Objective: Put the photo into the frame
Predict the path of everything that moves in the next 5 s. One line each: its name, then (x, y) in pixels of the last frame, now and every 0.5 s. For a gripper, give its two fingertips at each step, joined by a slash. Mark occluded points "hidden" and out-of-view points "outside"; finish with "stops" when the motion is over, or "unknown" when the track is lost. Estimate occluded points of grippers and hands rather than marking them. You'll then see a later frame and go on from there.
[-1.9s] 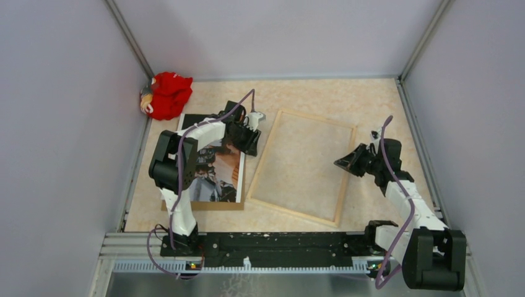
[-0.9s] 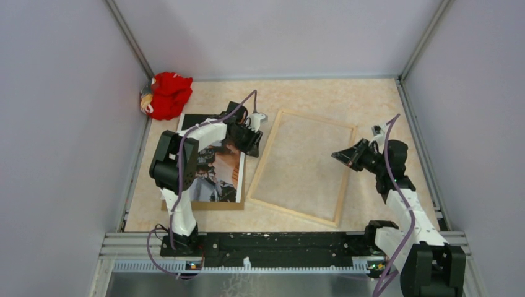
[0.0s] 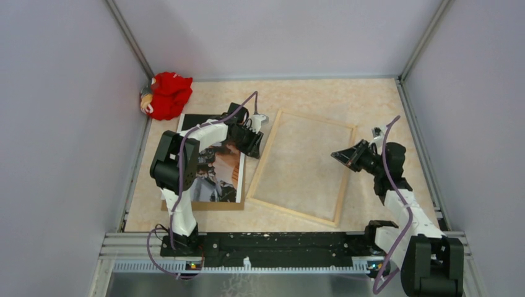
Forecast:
clear plastic sheet: (304, 162) (304, 163) (304, 165) (304, 164) (302, 161) (300, 157) (299, 154) (296, 152) stops
robot's right gripper: (333, 153)/(333, 153) (336, 157)/(336, 157) (337, 162)/(337, 162) (336, 162)/(336, 162) (329, 149)/(329, 149) (325, 140)/(325, 140) (322, 135)/(322, 135) (317, 129)/(317, 129) stops

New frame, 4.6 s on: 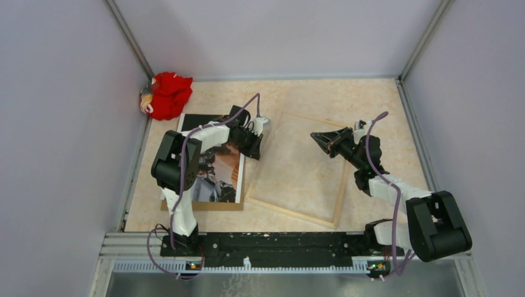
clear plastic sheet: (293, 151) (293, 151) (294, 150) (293, 151) (294, 153) (300, 161) stops
robot's right gripper: (312, 133)/(312, 133) (315, 133)/(315, 133) (311, 130)/(311, 130) (310, 132)/(310, 132) (312, 137)/(312, 137) (326, 152)/(326, 152) (333, 158)/(333, 158) (332, 157)/(332, 157) (330, 151)/(330, 151) (328, 148)/(328, 148) (328, 153)/(328, 153)

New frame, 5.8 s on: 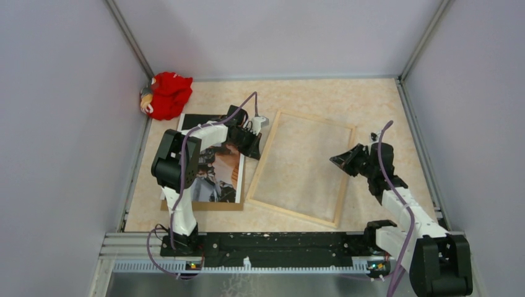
clear plastic sheet: (304, 164) (301, 160) (299, 158) (297, 156) (296, 154) (296, 154) (295, 156) (295, 159) (293, 158) (291, 153) (289, 147)
robot's left gripper: (260, 159)/(260, 159) (260, 159)/(260, 159) (260, 159)/(260, 159) (260, 159)/(260, 159) (260, 159)/(260, 159) (261, 159)/(261, 159) (261, 159)/(261, 159) (259, 158)/(259, 158) (247, 157)/(247, 157) (248, 164)/(248, 164) (248, 161)/(248, 161)
robot's right gripper: (331, 158)/(331, 158) (325, 150)/(325, 150) (322, 144)/(322, 144) (319, 140)/(319, 140) (318, 137)/(318, 137) (317, 137)/(317, 137) (316, 142)/(316, 142) (316, 153)/(316, 153) (316, 149)/(316, 149) (315, 129)/(315, 129) (310, 127)/(311, 127)

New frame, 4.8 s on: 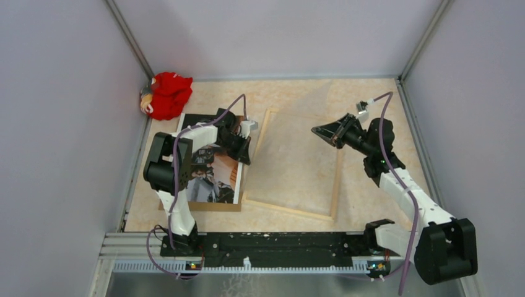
clear plastic sheet: (290, 149) (287, 144) (290, 150) (294, 156) (297, 162) stops
robot's left gripper: (250, 163)/(250, 163) (237, 147)/(237, 147) (240, 150)/(240, 150) (246, 152)/(246, 152) (248, 156)/(248, 156) (249, 157)/(249, 157) stops
robot's right gripper: (312, 128)/(312, 128) (308, 120)/(308, 120) (319, 151)/(319, 151) (325, 159)/(325, 159) (326, 156)/(326, 157) (327, 155)/(327, 155) (329, 158)/(329, 158) (330, 158)/(330, 158) (327, 150)/(327, 150) stops

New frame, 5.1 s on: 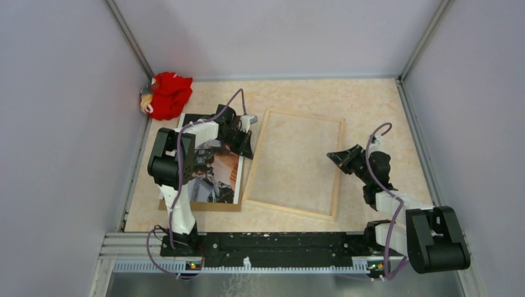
robot's right gripper: (328, 153)/(328, 153) (328, 154)/(328, 154) (327, 156)/(327, 156) (328, 158)/(330, 160) (327, 156)/(336, 163) (324, 157)/(337, 163) (322, 161)/(338, 164) (322, 159)/(337, 161) (322, 159)/(334, 161) (329, 144)/(343, 149) (331, 139)/(345, 146)

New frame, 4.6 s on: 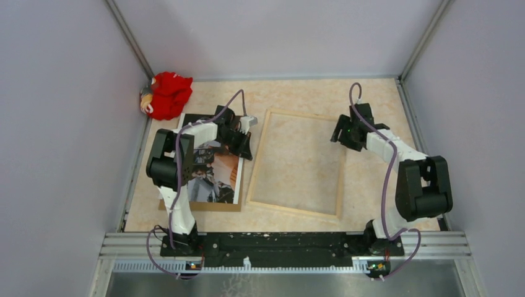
robot's left gripper: (252, 159)/(252, 159) (255, 162)/(255, 162) (261, 166)/(261, 166) (216, 130)/(221, 132) (162, 156)/(169, 157) (166, 156)/(172, 157) (169, 153)/(174, 154) stops
robot's right gripper: (333, 140)/(347, 146) (329, 136)/(342, 142) (330, 131)/(343, 138) (290, 127)/(304, 130) (239, 140)/(254, 140) (236, 137)/(251, 137) (233, 134)/(247, 134) (233, 134)/(247, 133) (231, 138)/(245, 134) (226, 134)/(239, 135) (224, 123)/(230, 130)

